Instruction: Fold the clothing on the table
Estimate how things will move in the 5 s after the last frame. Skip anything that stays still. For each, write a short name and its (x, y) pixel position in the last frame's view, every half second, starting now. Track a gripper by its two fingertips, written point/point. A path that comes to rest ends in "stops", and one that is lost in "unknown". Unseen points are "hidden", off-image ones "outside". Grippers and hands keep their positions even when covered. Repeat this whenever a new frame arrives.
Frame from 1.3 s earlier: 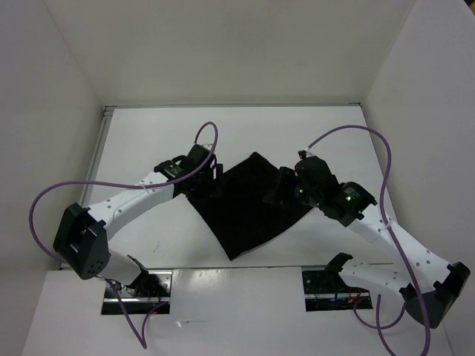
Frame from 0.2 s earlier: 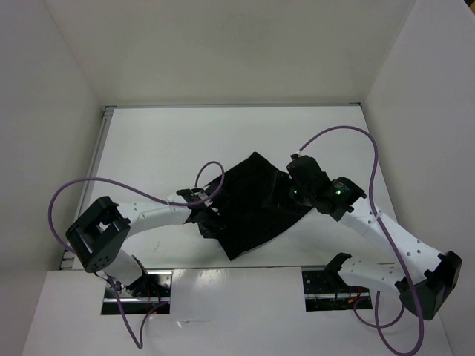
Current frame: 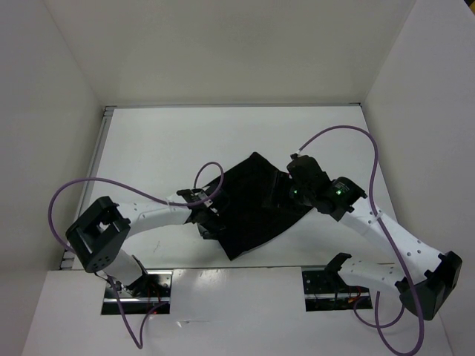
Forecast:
black skirt: (247, 205) (247, 202) (248, 199) (248, 196) (236, 199) (224, 202) (224, 202) (224, 202) (224, 202) (227, 200) (231, 198)
robot's left gripper: (217, 237)/(222, 235) (217, 239)/(221, 238) (220, 236)/(220, 236) (230, 192)/(230, 192) (227, 109)/(227, 109) (217, 237)/(236, 237) (196, 209)/(213, 203) (188, 211)/(205, 203) (185, 211)/(201, 203) (185, 213)/(201, 206) (187, 213)/(203, 206)
robot's right gripper: (264, 204)/(280, 208) (263, 205)/(281, 209) (264, 205)/(281, 209) (263, 202)/(280, 206) (268, 198)/(285, 202) (270, 198)/(287, 202) (243, 209)/(256, 209) (224, 206)/(232, 207) (222, 204)/(233, 206) (229, 207)/(229, 207) (239, 189)/(239, 189)

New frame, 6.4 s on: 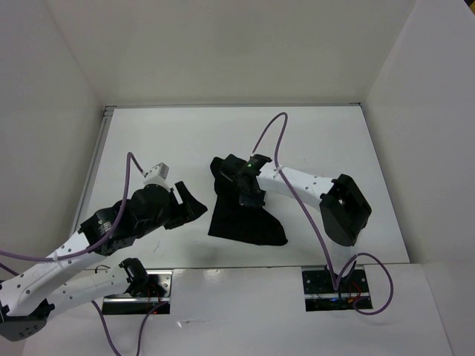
black skirt: (241, 210) (241, 210) (210, 152) (231, 190) (248, 196) (249, 196) (247, 193) (241, 181) (227, 163) (224, 193) (228, 205)
robot's left gripper: (189, 213)/(206, 207) (189, 213)/(206, 208) (186, 208)/(203, 202) (188, 208)/(206, 203) (201, 206)/(217, 202) (206, 188)/(220, 184) (195, 180)/(207, 174) (185, 182)/(197, 176) (179, 182)/(192, 176) (178, 187)/(191, 181) (190, 210)/(202, 206)
robot's right gripper: (253, 208)/(253, 208) (253, 208)/(253, 208) (209, 120)/(209, 120) (265, 196)/(265, 196) (275, 210)/(288, 215) (269, 227)/(281, 232) (268, 225)/(268, 225) (251, 189)/(251, 189) (221, 125)/(221, 125) (253, 254)/(253, 254) (266, 263)/(267, 262)

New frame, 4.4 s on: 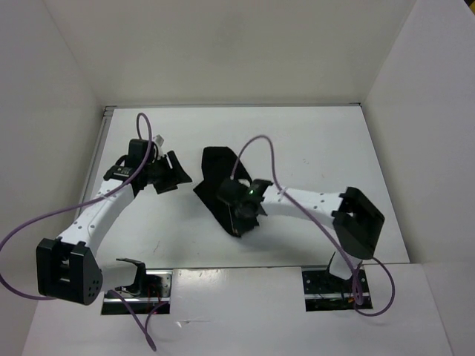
black skirt: (223, 190) (227, 202) (231, 215) (232, 218) (232, 218) (234, 218) (255, 182) (268, 162) (250, 193) (231, 220) (227, 222)
robot's left gripper: (178, 186)/(190, 180) (186, 206)/(196, 202) (203, 227)/(214, 224) (202, 228)/(212, 226) (193, 226)/(207, 224) (206, 228)/(206, 228) (208, 197)/(208, 197) (200, 149)/(200, 149) (186, 182)/(186, 182) (206, 167)/(207, 167) (181, 161)/(199, 152)
robot's right gripper: (239, 232)/(239, 232) (266, 263)/(268, 263) (266, 262)/(268, 261) (268, 258)/(270, 258) (268, 257)/(274, 257) (270, 259)/(275, 258) (272, 192)/(272, 192) (297, 148)/(297, 148) (305, 195)/(305, 195) (268, 186)/(276, 190) (274, 168)/(287, 173)

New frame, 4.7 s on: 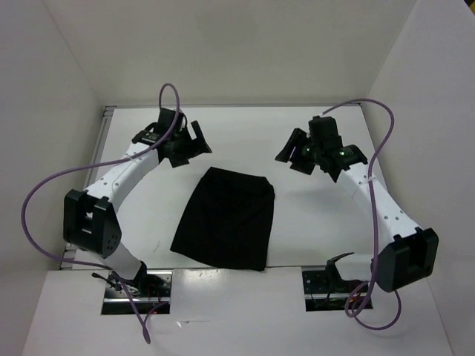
black skirt: (227, 222) (227, 222) (226, 221) (225, 221) (224, 220) (222, 221) (220, 221) (220, 221) (220, 221) (228, 178) (240, 158)
robot's left gripper: (190, 161)/(210, 151) (186, 192)/(203, 185) (181, 207)/(200, 199) (188, 208)/(190, 207) (183, 211)/(200, 205) (170, 226)/(187, 219) (165, 222)/(181, 212) (171, 228)/(179, 224) (178, 224)/(178, 224) (186, 194)/(186, 194) (179, 134)/(179, 134)
robot's right gripper: (277, 158)/(290, 165) (264, 198)/(278, 202) (258, 227)/(269, 230) (262, 232)/(271, 235) (261, 231)/(271, 235) (261, 230)/(270, 234) (260, 231)/(270, 234) (262, 232)/(272, 236) (262, 237)/(266, 238) (261, 197)/(261, 197) (298, 148)/(298, 148)

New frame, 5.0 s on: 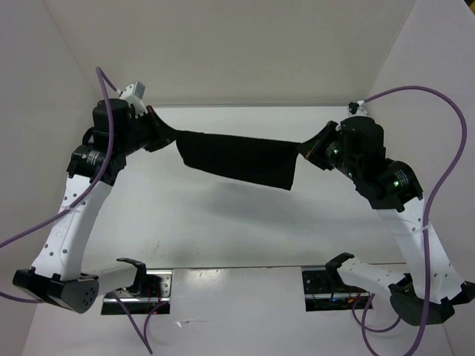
black skirt: (240, 158) (243, 197) (238, 208) (239, 207) (241, 205) (242, 203) (242, 203) (242, 203) (242, 203) (243, 204) (250, 174)
robot's left gripper: (179, 133)/(179, 133) (184, 166)/(184, 166) (196, 182)/(196, 182) (190, 148)/(190, 148) (179, 199)/(197, 192) (194, 164)/(207, 160) (199, 170)/(211, 167) (207, 169)/(215, 167) (217, 171)/(222, 170) (222, 171)/(222, 171) (224, 154)/(224, 154)
robot's right gripper: (298, 146)/(298, 146) (305, 198)/(305, 198) (281, 199)/(281, 199) (284, 153)/(284, 153) (285, 206)/(294, 211) (287, 180)/(295, 185) (283, 175)/(291, 179) (278, 177)/(286, 181) (276, 173)/(283, 177) (277, 175)/(282, 178) (283, 155)/(283, 155)

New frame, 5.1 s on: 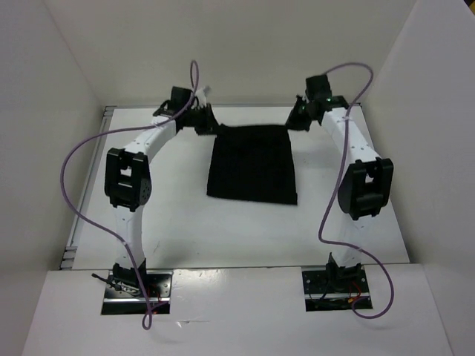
black skirt: (252, 165) (244, 120) (237, 216) (238, 223) (238, 224) (238, 225) (239, 224) (235, 219) stops
robot's left gripper: (224, 133)/(224, 133) (208, 119)/(208, 119) (201, 205)/(201, 205) (201, 207)/(201, 207) (203, 203)/(203, 203) (203, 210)/(203, 210) (205, 207)/(205, 207) (197, 201)/(215, 194) (202, 178)/(203, 178) (237, 200)/(237, 200) (246, 217)/(246, 217)
robot's right gripper: (285, 128)/(285, 128) (280, 120)/(280, 120) (270, 229)/(270, 229) (281, 217)/(281, 217) (281, 216)/(281, 216) (278, 215)/(278, 215) (280, 210)/(280, 210) (279, 196)/(285, 199) (286, 200)/(286, 200) (282, 222)/(282, 222) (276, 229)/(276, 229)

